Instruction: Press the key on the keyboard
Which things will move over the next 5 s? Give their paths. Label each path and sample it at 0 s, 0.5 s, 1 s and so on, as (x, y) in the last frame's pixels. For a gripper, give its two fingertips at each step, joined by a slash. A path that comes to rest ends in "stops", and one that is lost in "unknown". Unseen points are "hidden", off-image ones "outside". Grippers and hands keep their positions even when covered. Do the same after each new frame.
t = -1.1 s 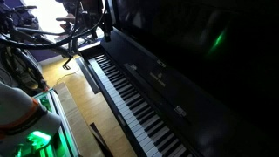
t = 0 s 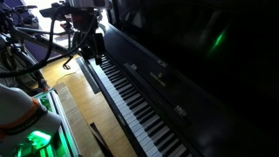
gripper: (100, 66)/(88, 61) (100, 63)/(89, 59) (101, 61)/(88, 57) (97, 58)/(84, 55) (98, 56)/(86, 53) (101, 56)/(89, 54) (103, 60)/(91, 58) (105, 64)/(95, 60) (105, 67)/(101, 65) (105, 68)/(105, 68) (107, 69)/(107, 69)

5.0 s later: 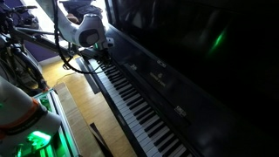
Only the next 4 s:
gripper: (107, 69)/(107, 69) (108, 70)/(108, 70) (108, 71)/(107, 71) (108, 71)/(108, 71) (108, 70)/(108, 70) (110, 65)/(107, 65) (107, 61)/(99, 59) (99, 51)/(87, 49) (90, 41)/(77, 38)

